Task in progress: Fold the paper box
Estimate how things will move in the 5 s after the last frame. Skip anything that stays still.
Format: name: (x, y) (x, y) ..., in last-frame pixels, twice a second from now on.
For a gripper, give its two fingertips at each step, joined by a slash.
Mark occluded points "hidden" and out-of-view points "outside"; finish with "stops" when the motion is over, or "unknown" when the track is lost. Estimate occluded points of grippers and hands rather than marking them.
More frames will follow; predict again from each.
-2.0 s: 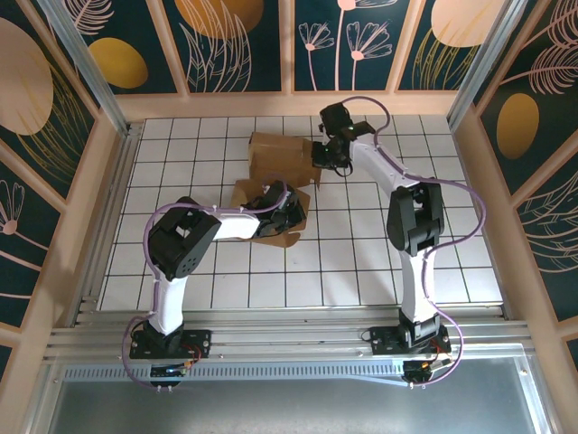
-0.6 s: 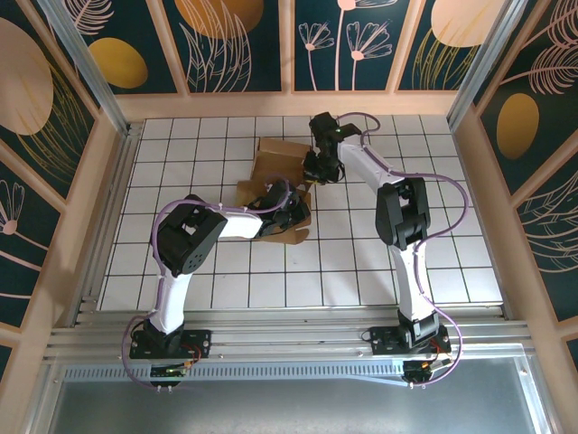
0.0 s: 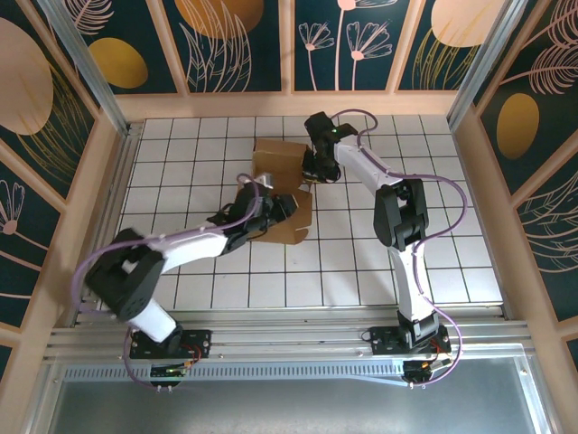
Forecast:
brown cardboard box: (275, 193) (275, 194) (273, 194) (277, 195) (281, 196) (285, 197) stops
robot's left gripper: (289, 204)/(294, 202) (236, 133)/(245, 127) (251, 153)/(260, 147) (241, 133)/(252, 128) (254, 151)/(264, 145) stops
robot's right gripper: (311, 179)/(313, 180) (310, 178)/(312, 179) (309, 179)/(312, 180) (309, 179)/(312, 180) (310, 179)/(313, 179) (304, 179)/(309, 180) (298, 181)/(308, 184) (297, 168)/(317, 173) (335, 168)/(349, 162) (317, 176)/(328, 160) (300, 176)/(310, 163)

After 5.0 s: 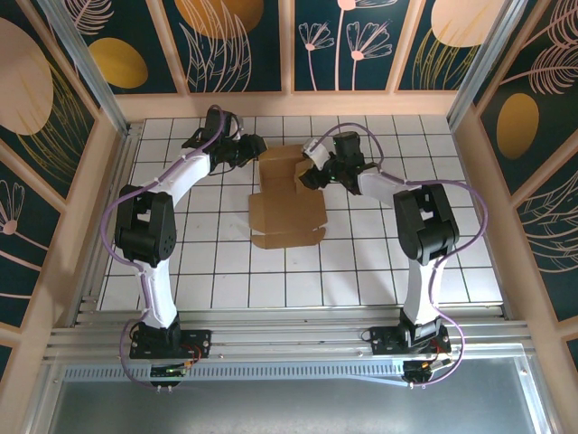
brown cardboard box: (286, 198) (293, 192) (295, 188) (295, 185) (292, 182) (289, 184) (286, 190) (293, 203) (284, 187) (286, 178) (286, 175)
robot's left gripper: (256, 155)/(264, 149) (256, 155)/(264, 148) (256, 154)/(265, 148) (256, 154)/(265, 147) (256, 151)/(265, 145) (261, 148)/(269, 142) (256, 132)/(267, 124) (233, 125)/(247, 115) (233, 146)/(247, 137) (225, 153)/(240, 143) (274, 218)/(291, 212)
robot's right gripper: (300, 175)/(310, 162) (294, 160)/(305, 153) (303, 151)/(303, 151) (298, 149)/(302, 149) (293, 149)/(300, 148) (303, 157)/(303, 157) (301, 165)/(302, 165) (328, 192)/(328, 192) (319, 199)/(320, 211) (318, 177)/(324, 195) (320, 130)/(338, 120)

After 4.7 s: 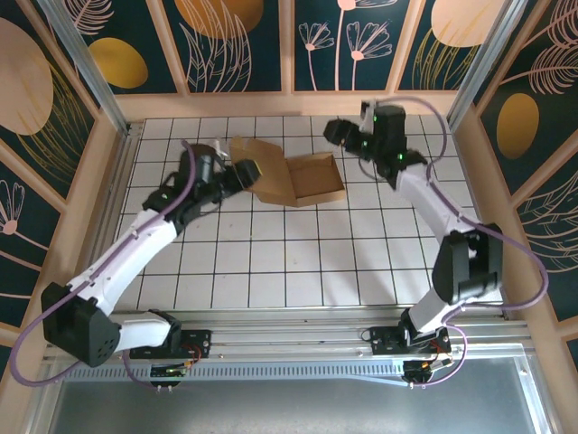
brown cardboard box: (286, 175) (286, 175) (286, 175) (278, 167) (270, 166) (292, 169) (307, 169) (307, 169) (307, 169) (305, 167) (301, 165)
robot's left gripper: (240, 176)/(255, 168) (260, 222)/(287, 213) (255, 195)/(286, 197) (248, 197)/(280, 203) (237, 201)/(268, 200) (229, 203)/(259, 198) (230, 201)/(259, 197) (246, 135)/(272, 136) (257, 142)/(274, 144) (266, 141)/(278, 142) (270, 143)/(274, 144)
robot's right gripper: (326, 131)/(341, 139) (316, 157)/(329, 138) (307, 162)/(312, 136) (308, 163)/(310, 156) (305, 177)/(305, 176) (330, 200)/(331, 200) (318, 193)/(335, 197) (351, 145)/(369, 151) (338, 150)/(343, 151) (337, 147)/(338, 147) (330, 145)/(331, 145)

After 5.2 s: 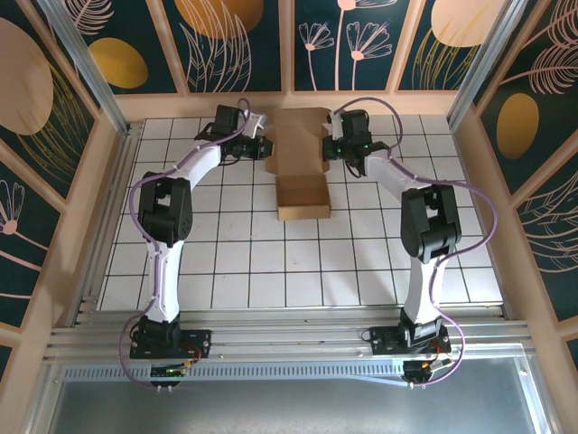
brown cardboard box: (300, 163) (306, 164) (308, 173) (310, 173) (311, 175) (307, 181) (305, 180) (304, 176) (302, 174) (301, 176) (302, 181)
robot's left gripper: (272, 149)/(273, 149) (279, 147)/(280, 148) (280, 156)/(282, 158) (286, 152)/(287, 152) (286, 153)/(287, 154) (269, 153)/(289, 169) (235, 131)/(248, 128) (255, 160)/(262, 157) (264, 159)/(268, 157) (274, 160)/(277, 159) (276, 168)/(279, 167)
robot's right gripper: (326, 144)/(326, 144) (331, 147)/(332, 147) (318, 166)/(333, 161) (323, 138)/(353, 121) (312, 148)/(322, 130) (311, 154)/(311, 153) (310, 156)/(310, 155) (309, 148)/(309, 147) (307, 149)/(307, 148) stops

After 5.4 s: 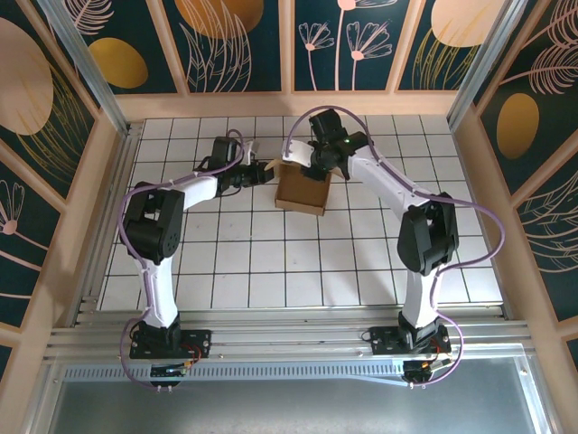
robot's left gripper: (269, 174)/(274, 173) (258, 163)/(266, 162) (246, 165)/(257, 162) (255, 185)/(264, 182) (263, 192)/(272, 189) (266, 194)/(274, 191) (256, 192)/(269, 189) (252, 186)/(265, 182) (257, 198)/(269, 195) (262, 208)/(272, 205) (263, 205)/(273, 202)
robot's right gripper: (302, 169)/(303, 166) (293, 169)/(299, 149) (381, 116)/(391, 118) (350, 168)/(351, 169) (336, 176)/(337, 176) (333, 169)/(337, 172) (358, 199)/(376, 188) (336, 196)/(347, 183) (335, 180)/(337, 178) (330, 177)/(331, 176) (328, 169)/(328, 168)

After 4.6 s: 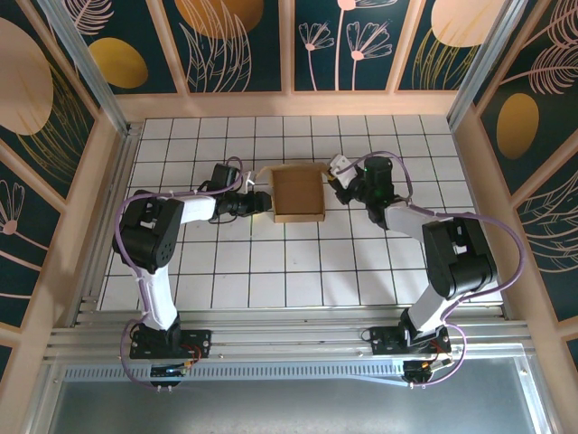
brown cardboard box: (297, 192) (296, 183) (295, 178) (294, 178) (293, 180) (291, 181) (289, 181) stops
robot's left gripper: (263, 207)/(272, 205) (263, 204)/(273, 202) (263, 205)/(273, 202) (263, 204)/(272, 202) (263, 203)/(272, 200) (258, 206)/(270, 203) (233, 213)/(239, 211) (233, 170)/(237, 167) (247, 178)/(250, 176) (259, 178)/(261, 177) (261, 176)/(263, 174)
robot's right gripper: (329, 176)/(330, 176) (327, 167)/(327, 167) (320, 165)/(320, 165) (316, 169)/(316, 169) (316, 173)/(316, 173) (316, 175)/(317, 175) stops

